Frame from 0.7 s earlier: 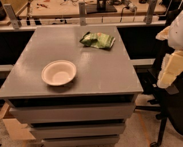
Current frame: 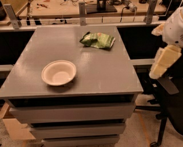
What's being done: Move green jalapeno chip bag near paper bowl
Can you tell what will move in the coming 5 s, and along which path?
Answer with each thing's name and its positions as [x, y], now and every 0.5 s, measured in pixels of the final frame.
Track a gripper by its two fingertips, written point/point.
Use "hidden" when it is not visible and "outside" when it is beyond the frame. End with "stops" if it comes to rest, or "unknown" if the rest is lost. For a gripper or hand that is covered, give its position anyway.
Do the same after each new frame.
green jalapeno chip bag: [98, 40] [98, 40] [98, 40] [98, 40] [98, 40] [98, 40] [98, 40] [97, 40] [99, 41] [102, 42] [103, 47]
robot gripper: [153, 76]/[153, 33] [132, 57]/[141, 23] [121, 50]/[133, 20] [115, 50]/[128, 21] [110, 50]/[122, 23] [104, 50]/[115, 26] [99, 49]/[110, 28] [99, 43]/[104, 35] [103, 41]/[105, 37] [106, 40]/[108, 37] [107, 45]/[109, 41]

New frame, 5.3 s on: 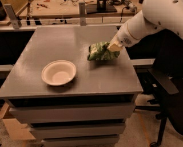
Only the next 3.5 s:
green jalapeno chip bag: [103, 51] [98, 60] [93, 69] [90, 75] [89, 75] [89, 78] [90, 82] [90, 82]
white paper bowl: [59, 73] [58, 73] [57, 73] [56, 74] stops
robot gripper: [108, 49]/[110, 45] [103, 58]/[105, 54] [98, 67]/[100, 62] [95, 73]/[97, 68] [95, 72]/[96, 68] [92, 77]/[98, 63] [91, 87]/[103, 54] [91, 92]/[106, 49]

